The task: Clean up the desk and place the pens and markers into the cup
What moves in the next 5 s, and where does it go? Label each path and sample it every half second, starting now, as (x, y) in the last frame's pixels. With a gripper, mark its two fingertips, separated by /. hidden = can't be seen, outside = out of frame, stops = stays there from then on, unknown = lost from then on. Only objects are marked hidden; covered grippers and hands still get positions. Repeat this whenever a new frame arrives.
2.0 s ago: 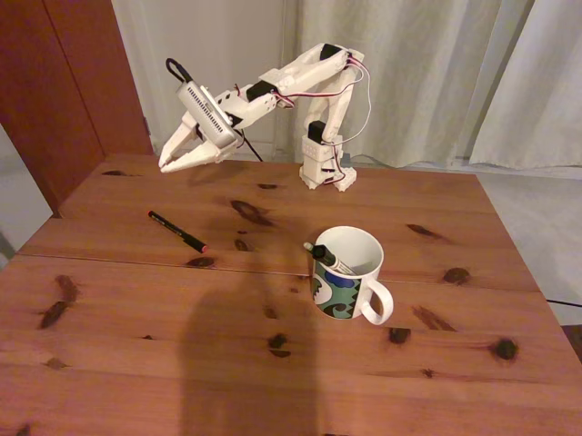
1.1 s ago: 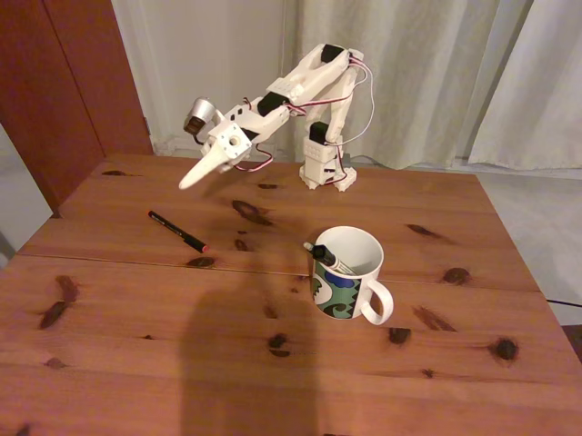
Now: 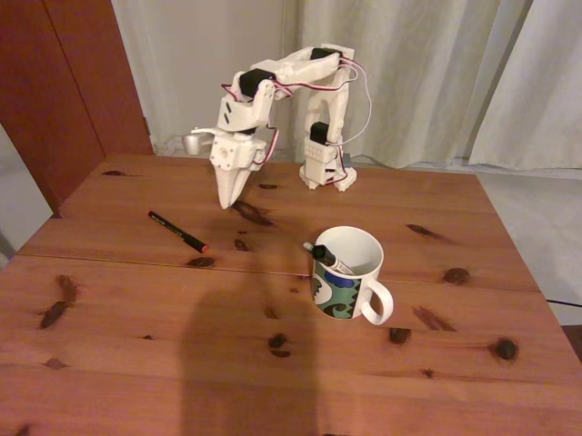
gripper: (225, 212)/(225, 212) (203, 222)/(203, 222) (195, 231)/(195, 231) (192, 241)/(192, 241) (179, 224)/(179, 224) (182, 223)/(182, 223) (183, 224)/(188, 221) (172, 220)/(178, 217) (172, 227)/(178, 223) (165, 235)/(171, 232) (166, 235)/(168, 233)

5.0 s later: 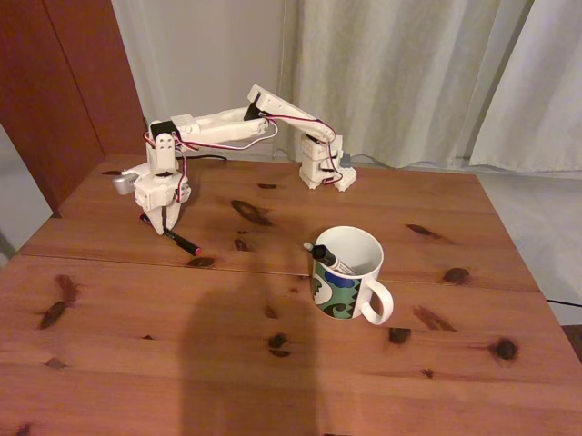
black pen with red ends: (171, 235) (195, 223) (239, 206) (281, 190) (294, 176) (314, 149) (348, 135) (367, 159) (375, 183) (370, 208) (366, 231)
gripper: (166, 235)/(168, 233) (188, 224)/(190, 223) (230, 215)/(231, 213) (273, 197)/(274, 196) (278, 189)/(280, 189) (310, 143)/(312, 145) (329, 147)/(331, 148) (365, 176)/(367, 178) (363, 202)/(365, 203) (362, 218)/(364, 219) (361, 223)/(363, 225)

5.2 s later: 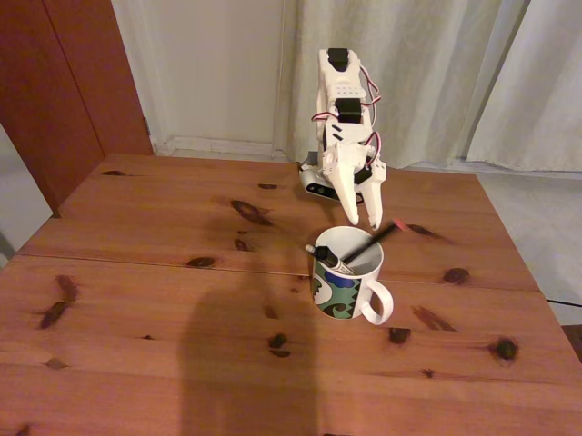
gripper: (361, 225)/(368, 230) (333, 222)/(340, 226) (328, 157)/(328, 158) (340, 165)/(340, 165) (321, 151)/(320, 151) (321, 156)/(320, 156) (359, 173)/(359, 173) (358, 217)/(358, 217) (342, 219)/(342, 219) stops

